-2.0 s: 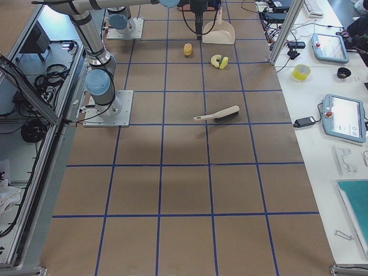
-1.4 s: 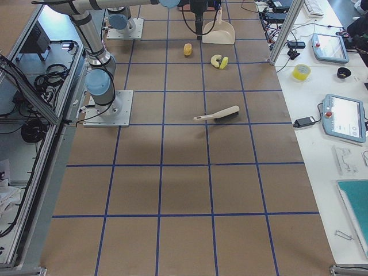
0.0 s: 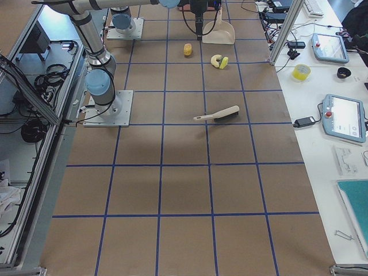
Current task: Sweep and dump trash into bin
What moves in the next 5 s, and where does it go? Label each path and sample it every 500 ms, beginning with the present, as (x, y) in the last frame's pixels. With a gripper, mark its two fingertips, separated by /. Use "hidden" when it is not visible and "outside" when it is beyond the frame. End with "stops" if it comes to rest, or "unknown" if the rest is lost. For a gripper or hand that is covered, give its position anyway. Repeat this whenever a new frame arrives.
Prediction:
robot's left gripper: outside outside outside outside outside outside outside (215, 2)/(228, 1) (215, 12)/(227, 12) (215, 15)/(226, 16) (215, 17)/(224, 18)
robot's right gripper: (200, 28)/(200, 40) (205, 46)/(208, 58) (209, 80)/(215, 92) (204, 99)/(213, 111) (205, 99)/(213, 112) (213, 84)/(220, 97) (209, 100)/(218, 112) (201, 110)/(210, 121) (200, 115)/(207, 123) stops

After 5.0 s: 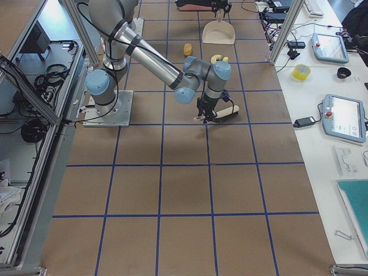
beige hand brush with black bristles: (219, 114) (219, 114) (219, 112) (219, 109) (220, 106) (216, 89) (213, 71) (211, 63) (216, 52) (218, 47) (218, 47)
beige dustpan: (219, 31) (219, 31) (220, 33) (222, 36) (223, 39) (222, 40) (221, 41) stops
pale curved croissant: (216, 60) (216, 60) hidden hidden hidden hidden (216, 60) (216, 59) (214, 46) (213, 40) (213, 40)
yellow sponge piece: (224, 63) (224, 63) hidden hidden hidden hidden (224, 63) (224, 61) (228, 46) (228, 40) (226, 40)
robot's left gripper: (215, 17)/(224, 18) (218, 17)/(222, 17) (220, 14)/(225, 14) (223, 18)/(227, 18) (222, 23)/(226, 24) (220, 24)/(224, 25) stops
robot's right gripper: (200, 117)/(204, 123) (199, 118)/(203, 123) (200, 118)/(203, 122) (201, 118)/(203, 121) (200, 107)/(202, 110) (197, 84)/(197, 87) (194, 66)/(194, 69) (194, 56)/(193, 59) (197, 48)/(198, 51) (201, 44)/(202, 46) (203, 45)/(203, 47)

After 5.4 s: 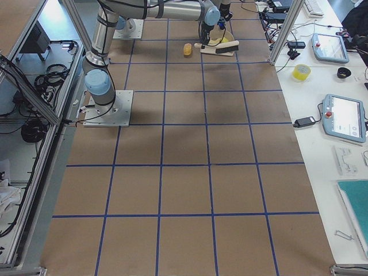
beige hand brush with black bristles: (219, 47) (201, 54) (188, 55) (181, 53) (182, 51) (183, 50) (188, 46) (193, 42) (196, 39) (199, 41) (201, 43)
beige dustpan: (219, 41) (212, 33) (205, 29) (198, 29) (196, 31) (193, 32) (194, 33) (196, 32) (198, 32) stops
orange potato-shaped lump: (187, 49) (187, 49) (187, 49) (188, 49) (188, 48) (189, 47) (191, 41) (193, 36) (194, 33) (195, 34) (196, 36)
pale curved croissant: (214, 39) (208, 33) (201, 30) (194, 30) (191, 32) (189, 34) (187, 35) (188, 33) (191, 31) (192, 31) (194, 31)
yellow sponge piece: (224, 40) (218, 34) (211, 31) (205, 31) (202, 32) (200, 33) (200, 34) (202, 32) (204, 28) (205, 30) (205, 32)
robot's left gripper: (218, 24)/(222, 24) (215, 18)/(219, 18) (206, 16)/(210, 17) (197, 16)/(201, 16) (191, 20)/(196, 20) (189, 19)/(193, 19) (189, 19)/(194, 19) (190, 19)/(195, 19) (194, 16)/(199, 16) stops
robot's right gripper: (199, 48)/(200, 50) (185, 49)/(185, 51) (168, 48)/(167, 50) (164, 44)/(162, 46) (164, 44)/(163, 46) (166, 43)/(165, 45) (172, 42)/(171, 45) (177, 40)/(178, 43) (179, 39)/(180, 42) (181, 41)/(181, 43) (185, 44)/(185, 47)

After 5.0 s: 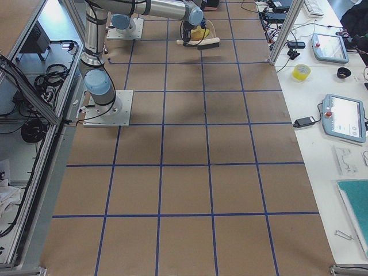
beige hand brush with black bristles: (201, 43) (212, 57) (222, 72) (229, 103) (231, 115) stops
beige dustpan: (200, 30) hidden hidden (217, 3) hidden hidden hidden hidden hidden hidden hidden
orange potato-shaped lump: (196, 36) hidden hidden (215, 3) hidden hidden hidden hidden hidden hidden hidden
pale curved croissant: (194, 31) hidden hidden (207, 3) hidden hidden hidden hidden hidden hidden hidden
yellow sponge piece: (205, 32) hidden hidden (223, 1) hidden hidden hidden hidden hidden hidden hidden
robot's left gripper: (195, 15)/(199, 14) (197, 14)/(201, 14) (203, 4)/(207, 3) outside outside outside outside outside outside outside outside
robot's right gripper: (185, 44)/(186, 47) (196, 58)/(196, 61) (207, 83)/(207, 86) (211, 108)/(211, 112) (210, 115)/(210, 119) (208, 115)/(208, 119) (211, 115)/(211, 121) (213, 111)/(215, 123) (220, 101)/(222, 114) (213, 76)/(215, 89) (204, 53)/(206, 64)

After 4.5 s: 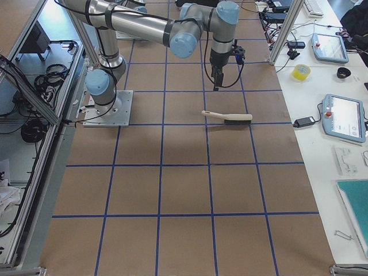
beige dustpan: hidden hidden hidden hidden hidden hidden hidden (230, 4) (227, 15) (225, 26) (224, 30)
robot's left gripper: outside outside outside outside outside outside outside outside (222, 4)/(227, 3) (221, 14)/(225, 14) (220, 19)/(224, 19)
robot's right gripper: (214, 78)/(216, 91) (205, 54)/(206, 66) (202, 41)/(203, 53) stops

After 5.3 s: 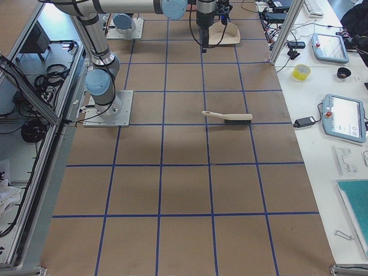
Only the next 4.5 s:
robot's left gripper: (220, 20)/(224, 19) (219, 20)/(223, 20) (216, 19)/(220, 19) (215, 19)/(220, 19) (216, 15)/(225, 15) outside/(231, 1) outside outside outside outside

